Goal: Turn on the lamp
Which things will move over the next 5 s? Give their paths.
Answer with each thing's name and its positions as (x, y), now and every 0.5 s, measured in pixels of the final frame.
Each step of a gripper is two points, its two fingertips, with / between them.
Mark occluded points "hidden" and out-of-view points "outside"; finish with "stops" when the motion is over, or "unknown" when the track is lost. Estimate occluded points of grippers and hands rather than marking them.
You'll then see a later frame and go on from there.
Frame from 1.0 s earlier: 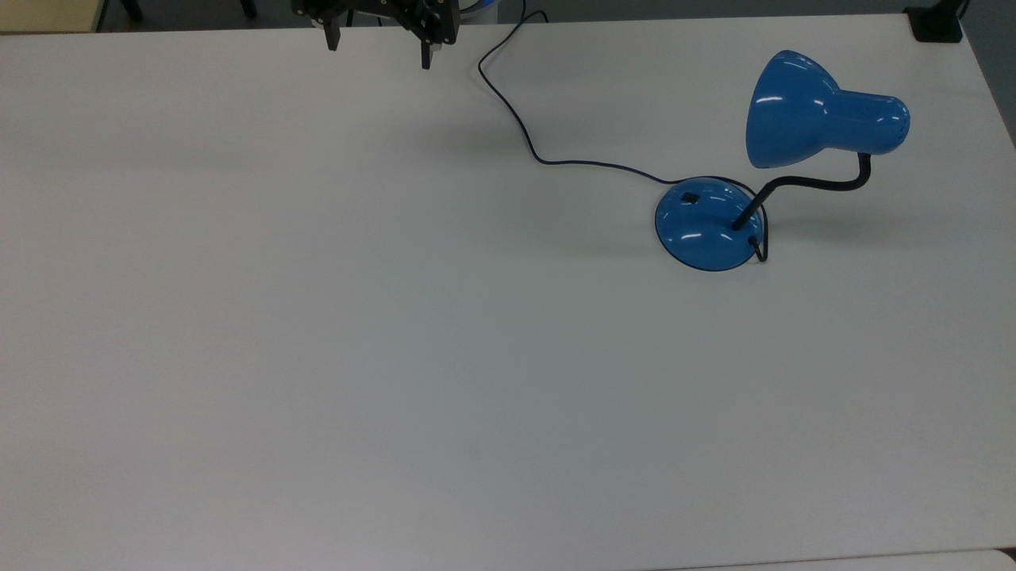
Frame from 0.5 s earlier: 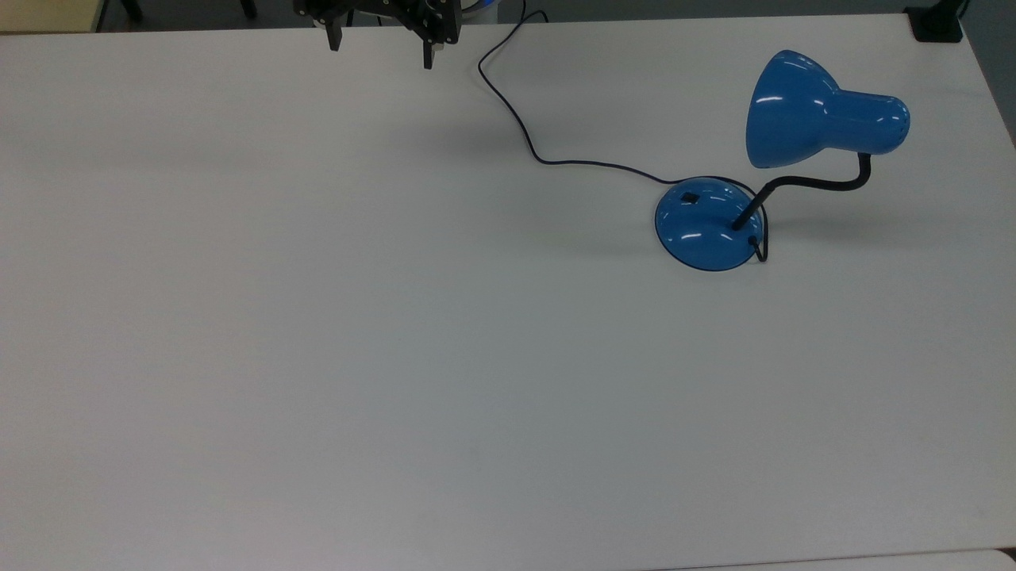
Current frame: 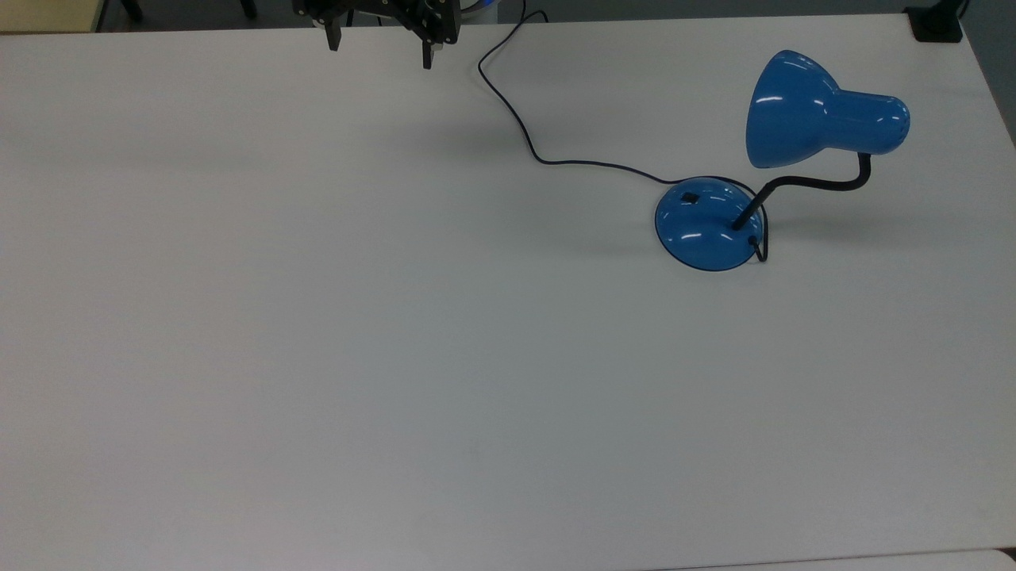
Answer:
gripper: (342, 45)/(425, 61) (360, 57)/(406, 64) (383, 62)/(384, 62) (383, 63)/(384, 63) (402, 83)/(402, 83) (487, 144)/(487, 144) (571, 186)/(571, 186) (642, 177)/(643, 177) (675, 202)/(675, 202) (687, 202)/(688, 202) (696, 198)/(697, 198)

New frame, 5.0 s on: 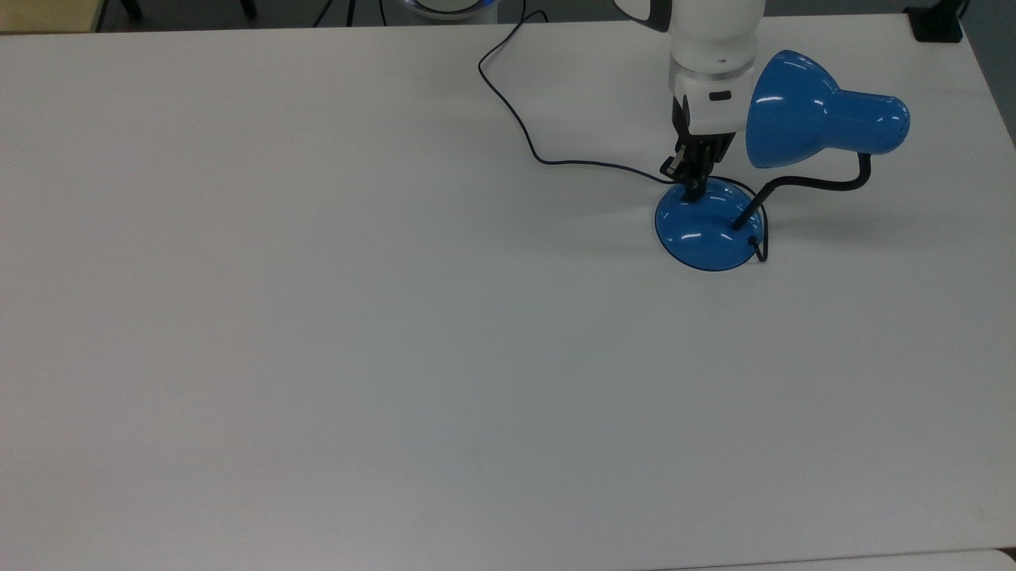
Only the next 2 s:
gripper: (696, 198)/(696, 198) (700, 205)/(701, 205) (687, 201)/(688, 201) (588, 132)/(589, 132) (485, 102)/(486, 102)

